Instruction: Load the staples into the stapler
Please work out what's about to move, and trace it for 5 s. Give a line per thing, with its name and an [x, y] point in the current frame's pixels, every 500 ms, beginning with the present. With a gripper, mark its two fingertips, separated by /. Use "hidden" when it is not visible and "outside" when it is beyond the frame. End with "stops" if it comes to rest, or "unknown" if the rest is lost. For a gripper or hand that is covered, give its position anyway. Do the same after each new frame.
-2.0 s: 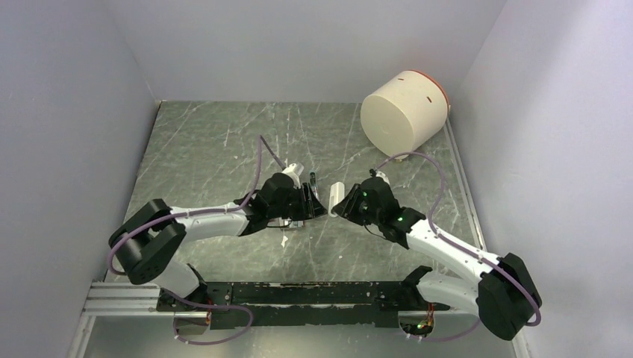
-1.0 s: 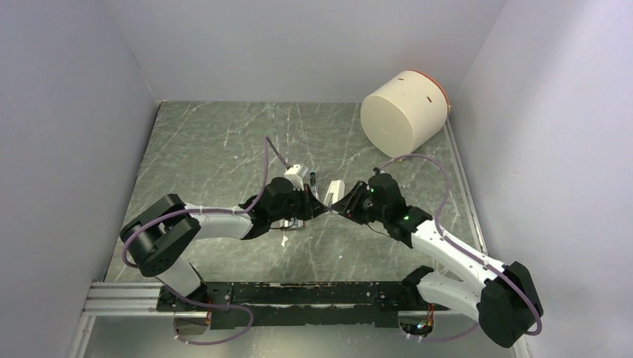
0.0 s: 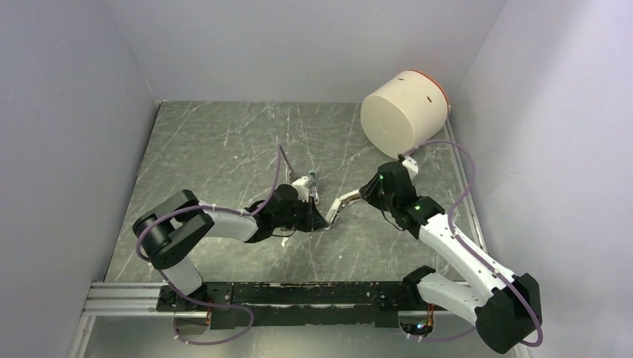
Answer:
white stapler: [342, 205] [344, 216] [344, 217] [342, 218] [340, 221] [338, 222] [339, 221] [339, 214] [338, 199] [339, 190] [340, 181]
robot's left gripper: [327, 225]/[328, 225] [328, 236]/[329, 236] [330, 238]/[331, 238] [331, 238]/[332, 238] [331, 237]/[332, 237] [332, 237]/[333, 237] [330, 238]/[334, 237] [321, 231]/[330, 229] [271, 189]/[287, 184] [262, 190]/[280, 185] [261, 192]/[278, 187]
robot's right gripper: [363, 190]/[369, 194] [365, 199]/[371, 203] [361, 200]/[369, 204] [351, 206]/[365, 213] [339, 213]/[355, 220] [334, 219]/[347, 224] [334, 218]/[342, 220] [338, 215]/[345, 216] [333, 194]/[340, 194] [338, 184]/[346, 183] [336, 180]/[346, 179]

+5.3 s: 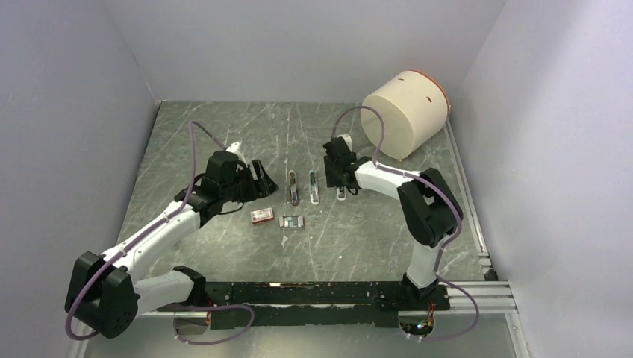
robot's left gripper: [260, 191]/[277, 187] [248, 181]/[270, 177] [233, 180]/[257, 175] [232, 184]/[257, 180] stops
robot's right gripper: [333, 181]/[347, 180] [324, 177]/[335, 175] [289, 217]/[294, 215] [285, 222]/[289, 221] [285, 222]/[291, 221] [284, 224]/[291, 222] [284, 223]/[288, 222] [285, 222]/[288, 222] [290, 208]/[293, 208] [320, 223]/[323, 223] [317, 227]/[323, 226]

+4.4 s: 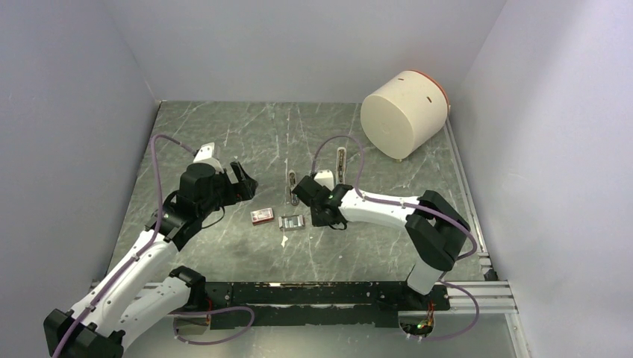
robot's left gripper: [231, 187]/[256, 182] [231, 188]/[256, 182] [231, 188]/[256, 182] [231, 188]/[256, 182] [229, 174]/[255, 170] [217, 163]/[245, 159] [220, 165]/[247, 161] stops
robot's right gripper: [319, 221]/[323, 220] [317, 226]/[322, 226] [316, 224]/[321, 224] [319, 223]/[321, 222] [311, 198]/[314, 197] [294, 187]/[297, 186] stops

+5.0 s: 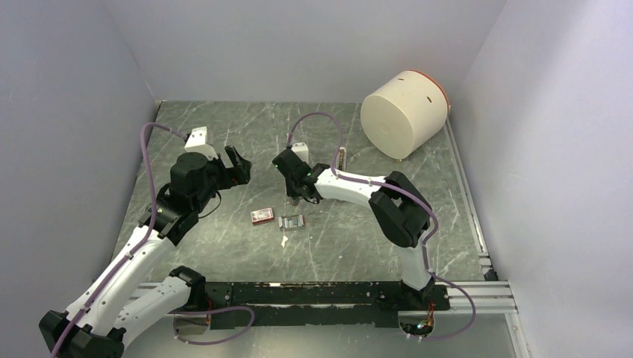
robot's right gripper: [293, 190]/[296, 189] [292, 190]/[295, 190] [292, 191]/[295, 190] [292, 191]/[295, 191] [292, 189]/[295, 189] [293, 190]/[295, 189] [292, 191]/[295, 190] [292, 191]/[296, 190] [293, 192]/[298, 191] [291, 191]/[296, 190] [288, 204]/[296, 202]

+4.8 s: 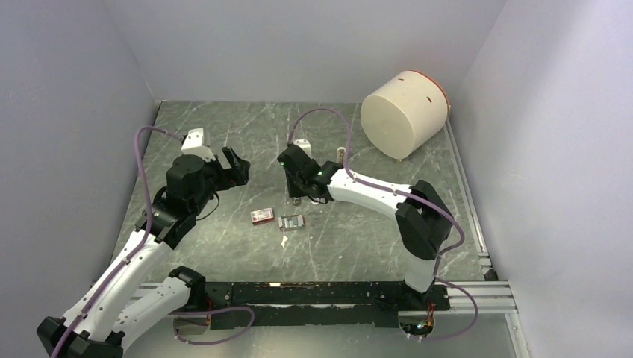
robot's right gripper: [291, 191]/[297, 190] [288, 215]/[295, 213] [295, 209]/[301, 208] [290, 210]/[295, 209] [287, 216]/[292, 215] stops

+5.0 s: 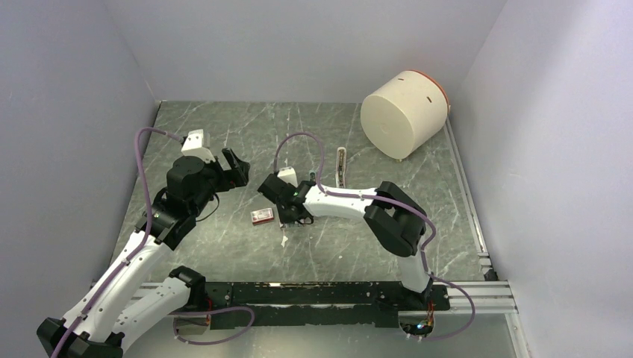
robot's right gripper: [286, 218]/[290, 217] [292, 209]/[297, 209] [323, 219]/[327, 219] [321, 221]/[326, 221] [320, 215]/[328, 215] [325, 214]/[329, 213] [326, 220]/[328, 219] [322, 220]/[330, 218] [319, 228]/[325, 221] stops

